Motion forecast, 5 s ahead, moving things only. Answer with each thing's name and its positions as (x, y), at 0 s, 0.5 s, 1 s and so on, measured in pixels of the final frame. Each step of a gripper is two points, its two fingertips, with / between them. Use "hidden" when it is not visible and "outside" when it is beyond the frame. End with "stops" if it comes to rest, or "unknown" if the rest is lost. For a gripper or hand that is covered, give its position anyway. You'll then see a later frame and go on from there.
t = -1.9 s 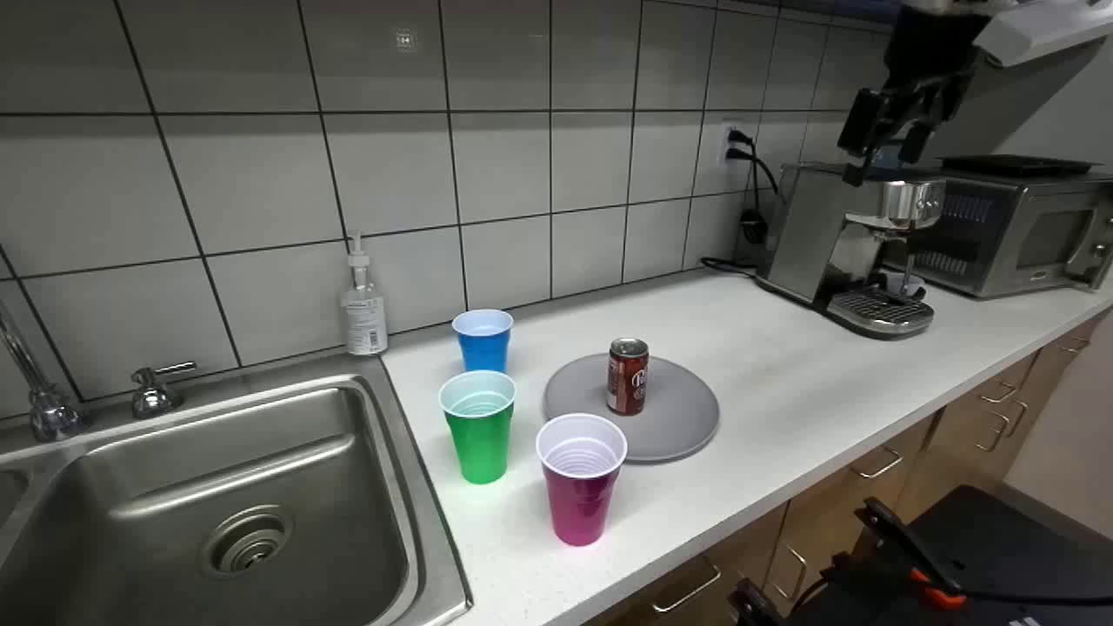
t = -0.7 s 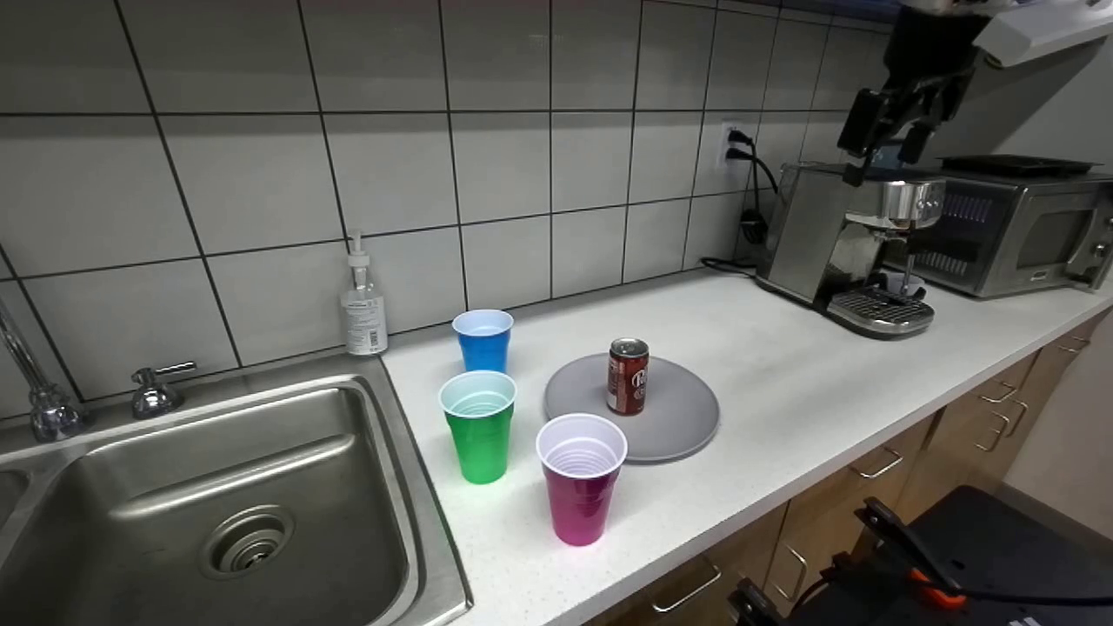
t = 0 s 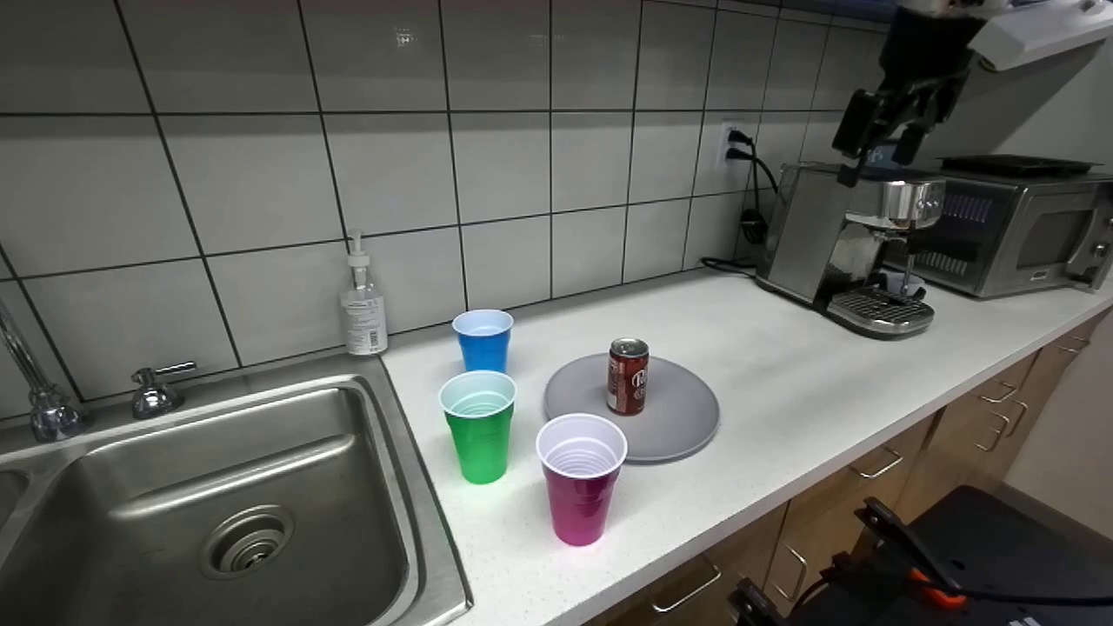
gripper: (898, 161)/(850, 184) (866, 192)/(822, 216) (812, 223)/(771, 248) (754, 235)/(717, 259) (710, 251)/(674, 272) (677, 285)/(644, 309) (658, 309)/(625, 333) (650, 319)/(617, 344) (645, 335)/(613, 359) (644, 350)/(613, 375) (640, 364)/(619, 381)

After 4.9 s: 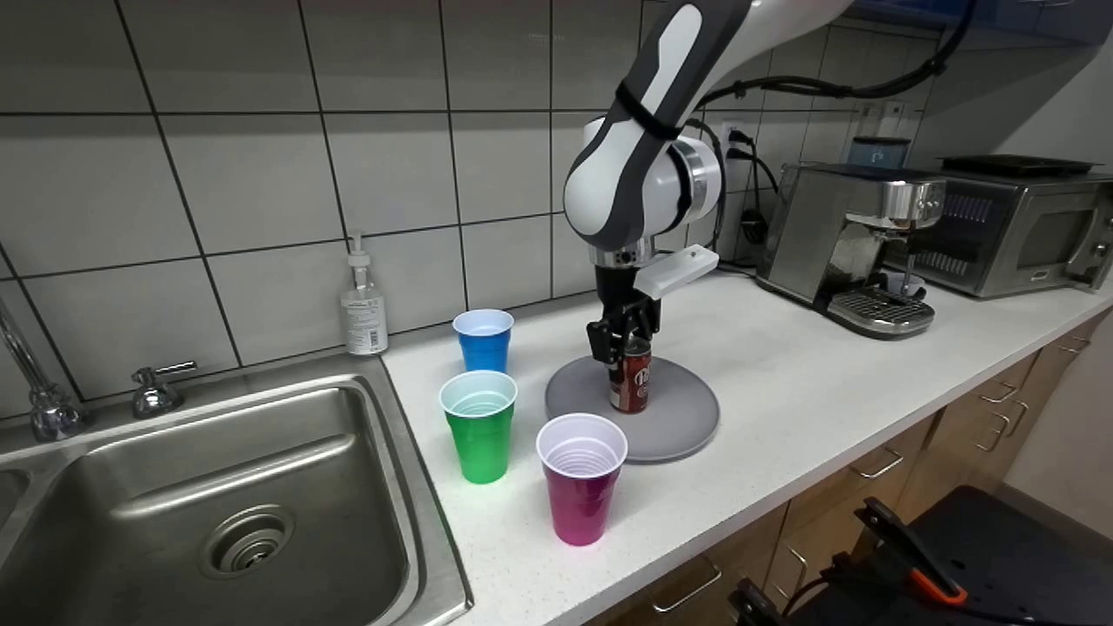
red soda can: (630, 376) (630, 376) (660, 350) (693, 322) (730, 315) (747, 321) (745, 330) (743, 338) stops
gripper: (641, 363)/(618, 381) (639, 364)/(618, 381) (650, 343)/(628, 359) (701, 314)/(675, 325) (749, 307)/(722, 316) (762, 314)/(735, 323) (758, 326)/(731, 336) (754, 334)/(729, 344) (758, 331)/(725, 344) (762, 301)/(726, 319) (758, 278)/(723, 299)

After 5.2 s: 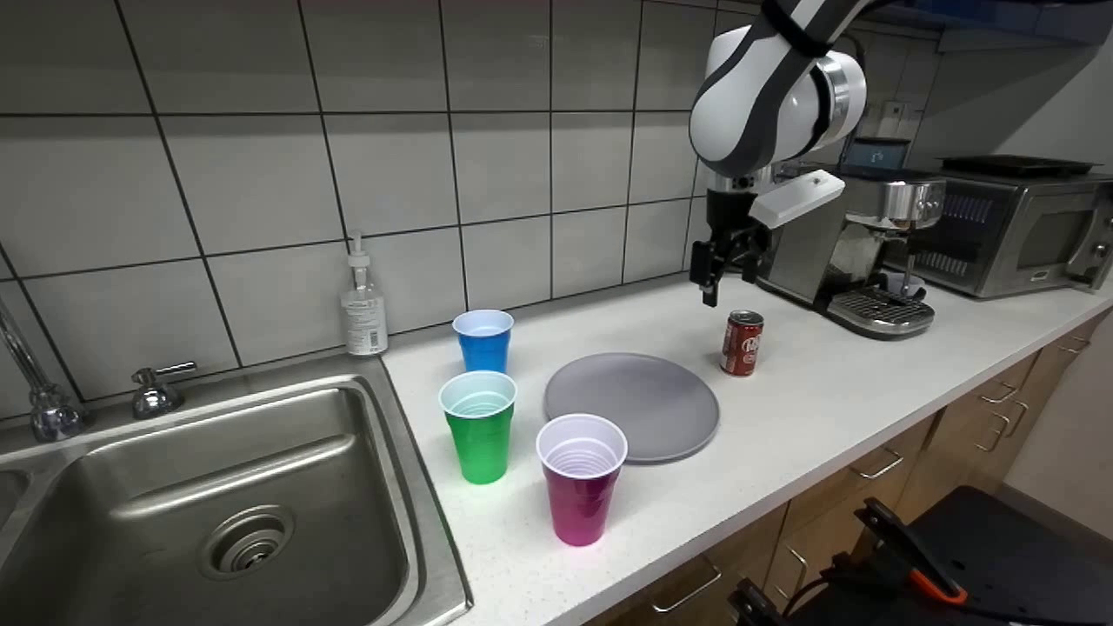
gripper: (747, 281)/(713, 304) (704, 301)/(674, 329) (665, 321)/(640, 358) (649, 337)/(628, 381) (646, 346)/(629, 392) (634, 362)/(622, 413) (625, 374)/(614, 427) (601, 380)/(589, 432) (587, 395)/(574, 446) (588, 414)/(577, 455) (586, 433)/(582, 445)

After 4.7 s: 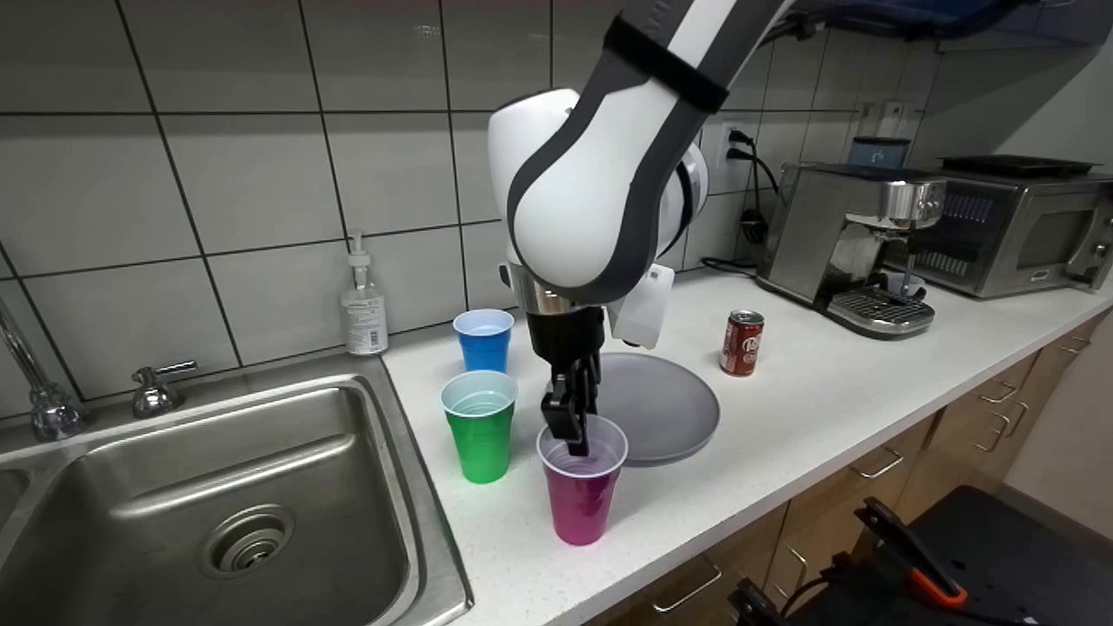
purple plastic cup: (581, 478) (584, 459) (587, 440) (591, 420) (615, 389) (638, 357) (658, 362) (672, 372) (670, 384) (680, 391) (680, 390)
gripper: (587, 423)/(579, 451) (584, 440)/(584, 442) (581, 442)/(581, 444) (601, 389)/(601, 391) (629, 344)/(627, 346) (653, 336)/(652, 337) (682, 341)/(680, 342) (690, 353)/(688, 354) (689, 366)/(687, 367) (690, 365)/(678, 373) (692, 333)/(664, 351)

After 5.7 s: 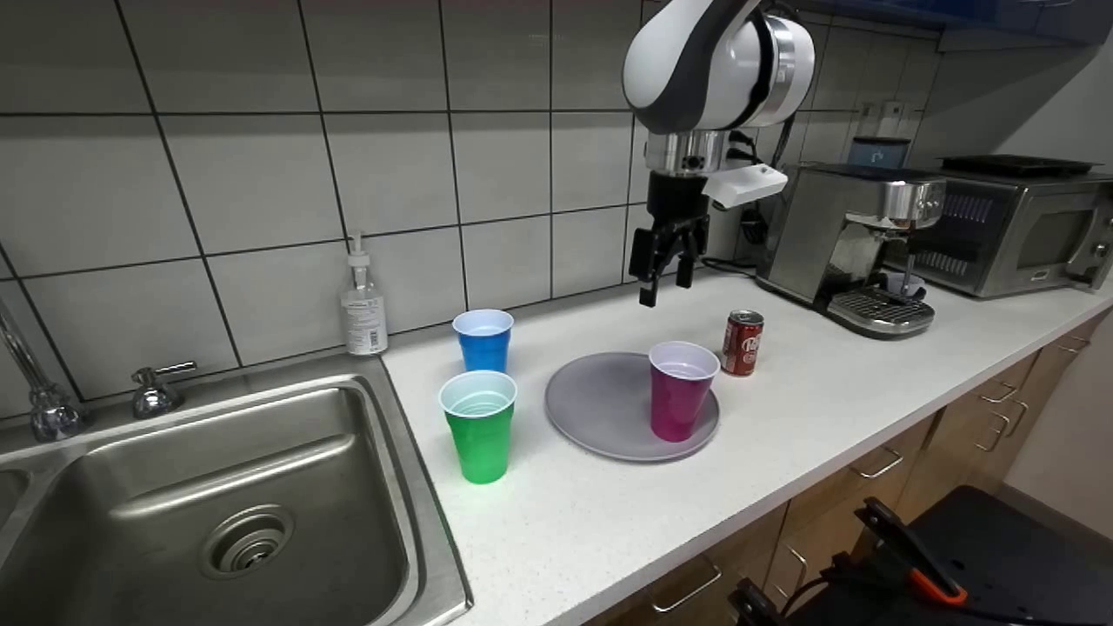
gripper: (681, 286)/(651, 305) (646, 292)/(616, 313) (634, 296)/(605, 319) (634, 296)/(606, 319) (621, 304)/(588, 326) (593, 316)/(550, 337) (564, 326)/(515, 347) (541, 334)/(489, 354) (528, 351)/(476, 374) (534, 366)/(482, 389) (524, 380)/(496, 395)

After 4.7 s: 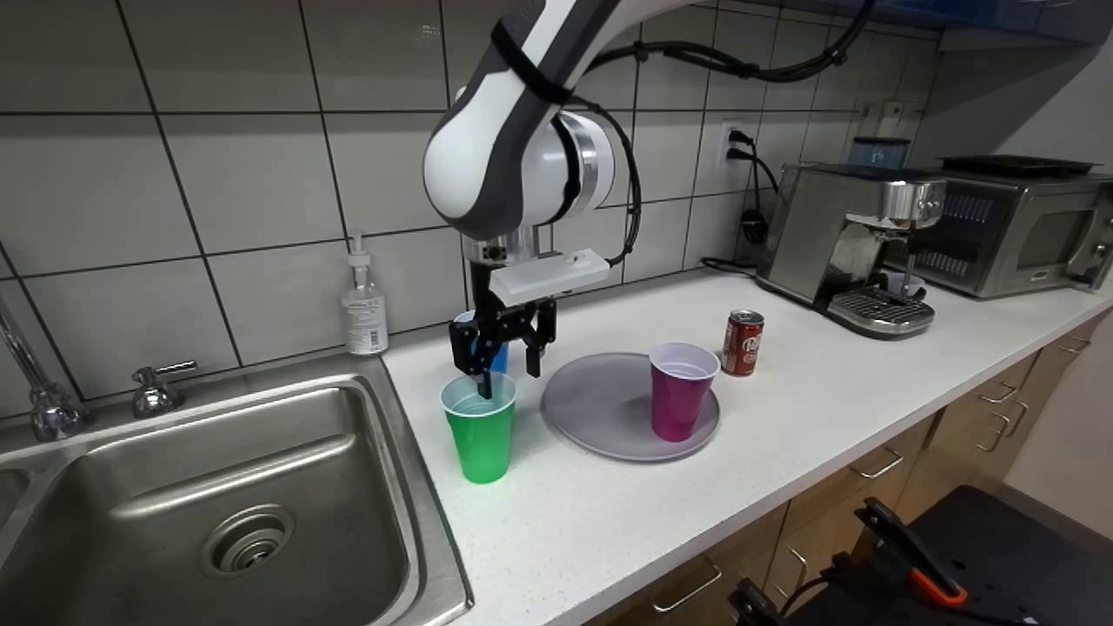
green plastic cup: (478, 426) (483, 421) (483, 407) (483, 392) (525, 339) (574, 313) (599, 311) (621, 311) (633, 320) (642, 329) (650, 339)
gripper: (532, 373)/(487, 394) (517, 385)/(503, 393) (506, 384)/(504, 385) (509, 363)/(507, 364) (555, 316)/(552, 317) (602, 292)/(600, 293) (632, 286)/(630, 286) (649, 293)/(647, 293) (662, 304)/(659, 304) (670, 315)/(668, 315) (678, 324)/(676, 324)

